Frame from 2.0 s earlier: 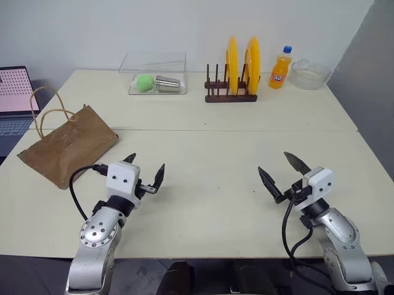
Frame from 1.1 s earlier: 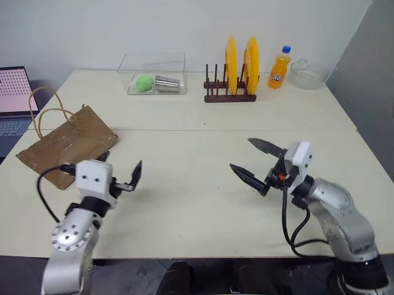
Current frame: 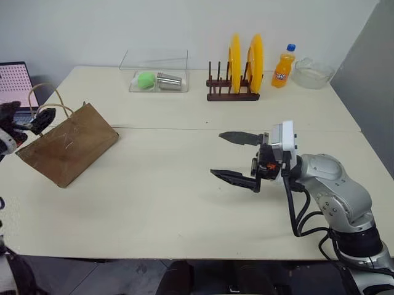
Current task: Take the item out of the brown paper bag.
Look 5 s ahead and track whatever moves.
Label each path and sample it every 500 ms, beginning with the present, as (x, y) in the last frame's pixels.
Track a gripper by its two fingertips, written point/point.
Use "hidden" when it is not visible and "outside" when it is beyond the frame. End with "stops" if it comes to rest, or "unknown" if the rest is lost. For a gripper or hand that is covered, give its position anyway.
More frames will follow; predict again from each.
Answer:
brown paper bag: (67, 143) (63, 143) (63, 142) (103, 119) (155, 119) (198, 120) (198, 120) (190, 125) (188, 128) stops
left gripper: (20, 102)/(55, 109) (30, 87)/(53, 95) (47, 91)/(47, 93) (103, 58)/(103, 61) (163, 61)/(163, 64) (213, 64)/(212, 67) (213, 66)/(212, 69) (199, 74)/(199, 77) (176, 81)/(189, 99) (141, 91)/(153, 107) (135, 130)/(152, 141)
right gripper: (210, 170)/(219, 135) (209, 170)/(219, 135) (211, 169)/(220, 134) (219, 171)/(228, 137) (233, 177)/(247, 147) (247, 178)/(265, 152) (247, 162)/(270, 136) (243, 162)/(265, 137) (237, 162)/(258, 136) (235, 151)/(254, 127) (226, 106)/(229, 98)

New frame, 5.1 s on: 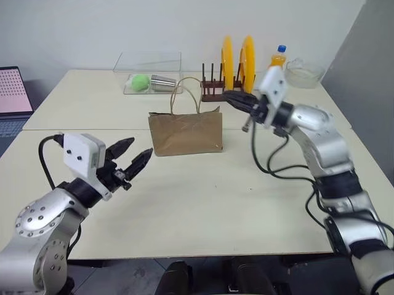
brown paper bag: (186, 129) (186, 130) (186, 133) (187, 138) (187, 152) (188, 161) (191, 170) (191, 170) (192, 170) (193, 170) (192, 163)
left gripper: (134, 138)/(153, 148) (148, 146)/(165, 157) (151, 145)/(167, 157) (153, 146)/(170, 160) (156, 157)/(171, 173) (165, 165)/(174, 187) (183, 171)/(180, 206) (202, 190)/(188, 220) (201, 201)/(191, 220) (196, 214)/(194, 218) (196, 177)/(195, 180)
right gripper: (224, 96)/(223, 92) (210, 98)/(210, 93) (206, 117)/(208, 112) (208, 129)/(209, 125) (208, 145)/(210, 142) (217, 162)/(218, 155) (236, 197)/(236, 181) (234, 218)/(237, 199) (233, 218)/(237, 200) (233, 220)/(237, 202) (231, 226)/(233, 206)

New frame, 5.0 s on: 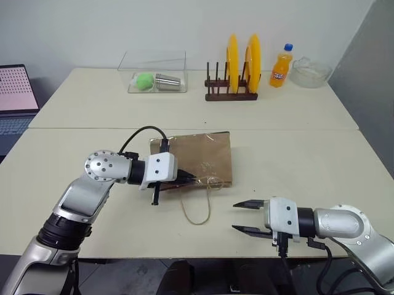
brown paper bag: (192, 163) (191, 160) (192, 158) (192, 155) (192, 152) (193, 151) (189, 149) (187, 144) (190, 144) (191, 148) (192, 152)
left gripper: (196, 177)/(195, 180) (196, 172)/(195, 175) (196, 153)/(195, 156) (196, 129)/(195, 132) (196, 105)/(195, 108) (198, 112)/(197, 116) (195, 111)/(194, 114) (193, 100)/(193, 103) (192, 88)/(191, 91) (197, 93)/(196, 96) (198, 97)/(197, 100)
right gripper: (231, 226)/(233, 206) (206, 219)/(204, 202) (204, 219)/(202, 207) (204, 218)/(203, 210) (204, 216)/(203, 213) (216, 206)/(214, 192) (187, 163)/(189, 148) (181, 158)/(183, 145) (184, 158)/(186, 143) (189, 164)/(189, 147) (195, 168)/(192, 149)

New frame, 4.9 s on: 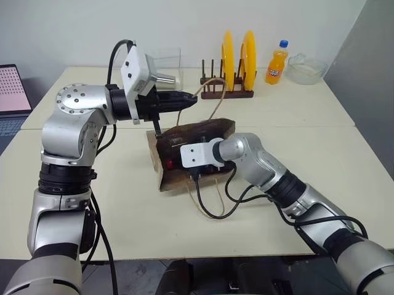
brown paper bag: (191, 153) (192, 150) (192, 155) (191, 153) (190, 149) (187, 143) (186, 140) (187, 140) (187, 137) (185, 133) (183, 132)
cola bottle with red label: (196, 159) (195, 155) (198, 161) (196, 159) (196, 155) (190, 137) (266, 139) (280, 151) stops
left gripper: (198, 96)/(197, 100) (198, 97)/(198, 101) (198, 99)/(197, 102) (198, 100)/(197, 103) (192, 101)/(192, 104) (191, 98)/(190, 101) (192, 98)/(192, 101) (195, 98)/(194, 101) (192, 95)/(192, 98) (185, 85)/(188, 92) (163, 74)/(180, 101)
right gripper: (195, 168)/(193, 150) (195, 165)/(191, 146) (200, 170)/(196, 152) (198, 167)/(194, 150) (196, 165)/(194, 147) (190, 154)/(194, 122) (265, 152)/(271, 128) (281, 160)/(286, 142) (283, 155)/(282, 129) (240, 130)/(255, 99) (221, 141)/(240, 110)

